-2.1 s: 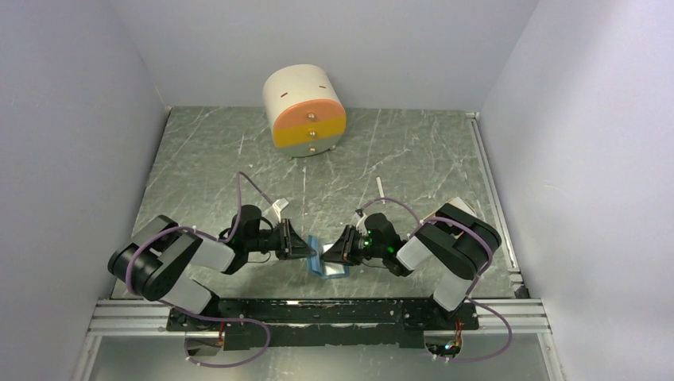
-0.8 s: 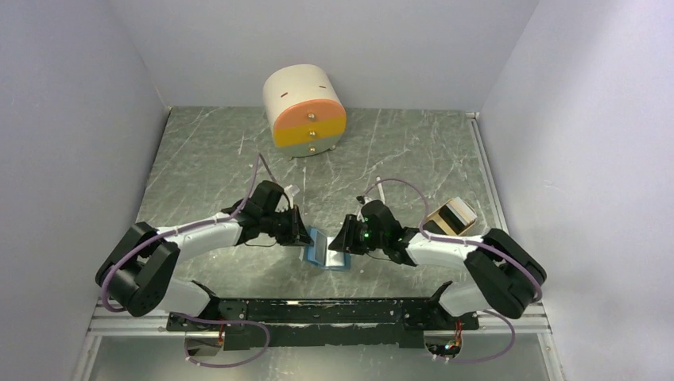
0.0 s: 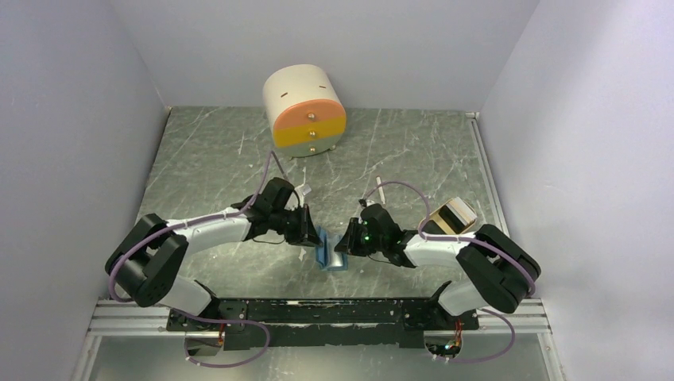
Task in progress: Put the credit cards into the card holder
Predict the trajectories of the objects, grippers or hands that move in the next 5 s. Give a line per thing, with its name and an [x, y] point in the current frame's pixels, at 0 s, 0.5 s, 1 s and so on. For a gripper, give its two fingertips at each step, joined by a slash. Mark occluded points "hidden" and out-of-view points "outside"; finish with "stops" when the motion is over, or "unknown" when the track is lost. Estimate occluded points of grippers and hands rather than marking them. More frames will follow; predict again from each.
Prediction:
robot's left gripper: [323, 245]/[323, 245] [326, 246]/[326, 246] [321, 245]/[322, 245] [313, 245]/[316, 244] [308, 249]/[311, 248] stops
robot's right gripper: [336, 249]/[338, 249] [343, 245]/[349, 246] [356, 214]/[369, 214] [393, 188]/[408, 184] [434, 196]/[452, 189] [446, 204]/[466, 194] [448, 214]/[466, 204] [452, 213]/[465, 205] [458, 207]/[462, 204] [452, 198]/[452, 198] [448, 185]/[448, 185]

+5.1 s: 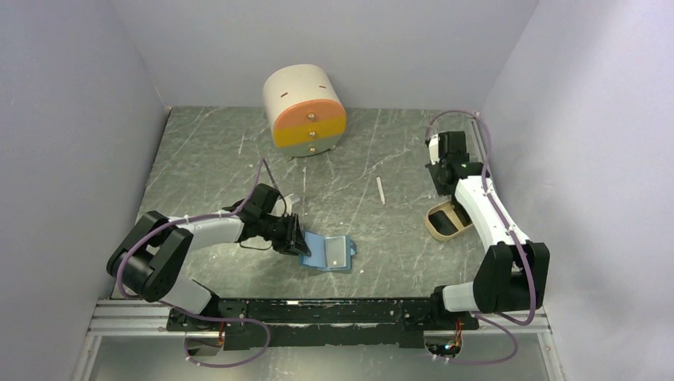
beige oval card tray: [452, 218] [453, 218] [453, 218] [453, 218] [454, 218] [454, 217] [456, 215] [460, 210] stops
black credit card: [459, 214] hidden hidden hidden hidden hidden hidden hidden [433, 168] [418, 166] [374, 193]
robot's right gripper: [448, 189]/[448, 189] [451, 206]/[451, 206] [454, 203]/[454, 203] [453, 210]/[470, 201] [460, 211]/[478, 201] [462, 208]/[476, 200] [466, 204]/[472, 200] [464, 197]/[464, 197] [454, 189]/[454, 189] [427, 167]/[427, 167] [372, 189]/[372, 189]

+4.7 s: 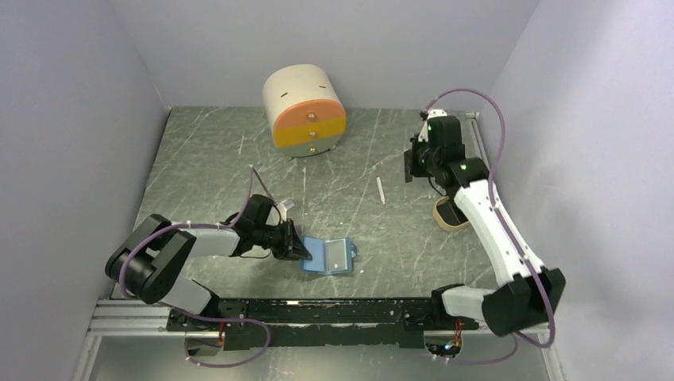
black credit card: [408, 165] [352, 211] [338, 235] [336, 240] [334, 244] [331, 248] [330, 252] stops
robot's right gripper: [410, 165]/[410, 165] [355, 210]/[355, 210] [341, 234]/[341, 234] [335, 238]/[335, 238] [337, 244]/[337, 244] [334, 246]/[334, 246] [333, 252]/[333, 252] [332, 252]/[332, 252] [335, 252]/[335, 252] [330, 254]/[330, 254] [328, 249]/[334, 252]

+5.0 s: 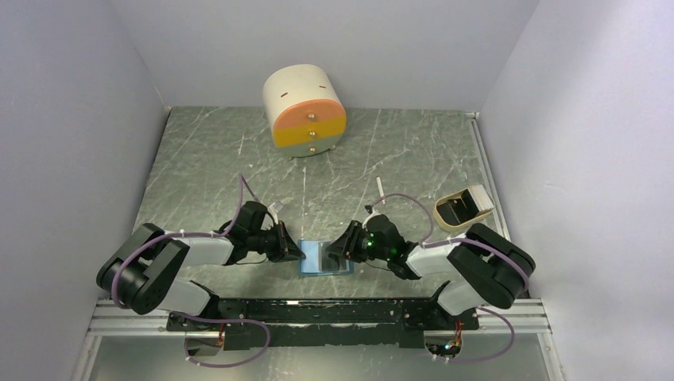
black credit card: [330, 256] [324, 256] [316, 256] [312, 257] [311, 259] [310, 261] [306, 258] [308, 252] stops
robot's right gripper: [327, 249]/[334, 252] [325, 254]/[329, 255] [319, 254]/[325, 256] [315, 256]/[319, 257] [315, 257]/[319, 258] [313, 260]/[315, 261] [310, 258]/[312, 258] stops

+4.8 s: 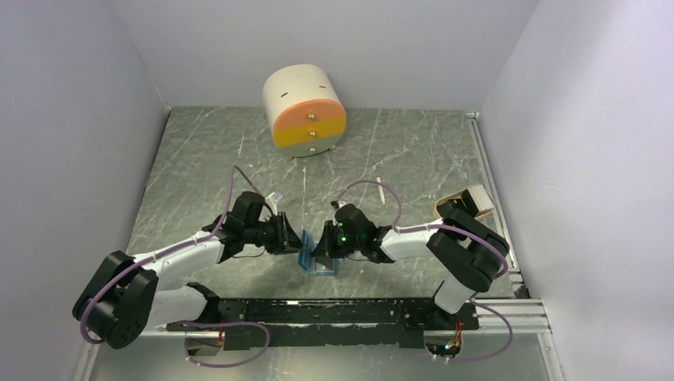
black credit card: [310, 252] [317, 254] [321, 256] [322, 258] [310, 252] [306, 247] hidden hidden hidden hidden hidden
robot's right gripper: [313, 255]/[315, 255] [313, 254]/[314, 254] [313, 254]/[315, 254] [313, 254]/[315, 254] [317, 247]/[321, 247] [321, 250]/[323, 250] [317, 250]/[319, 250] [329, 241]/[336, 240] [383, 179]/[400, 182] [423, 197]/[443, 204] [420, 207]/[437, 213]

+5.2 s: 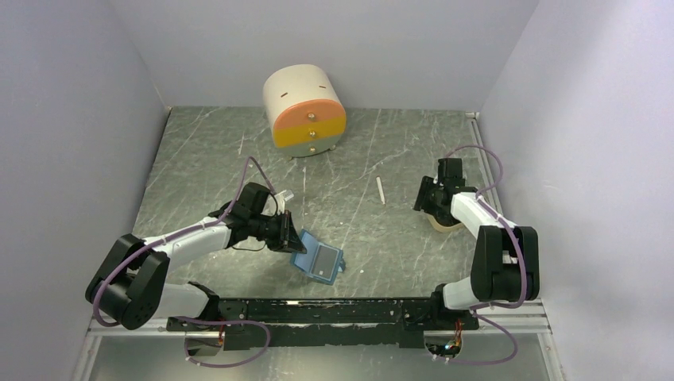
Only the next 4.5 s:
beige oval card tray: [457, 211] [450, 211] [444, 212] [437, 213] stops
robot's right gripper: [415, 209]/[430, 213] [396, 209]/[410, 213] [407, 193]/[424, 196] [422, 195]/[452, 199] [418, 205]/[448, 204] [420, 210]/[449, 207] [427, 208]/[455, 204] [440, 204]/[469, 201] [446, 204]/[476, 203] [442, 208]/[471, 206]

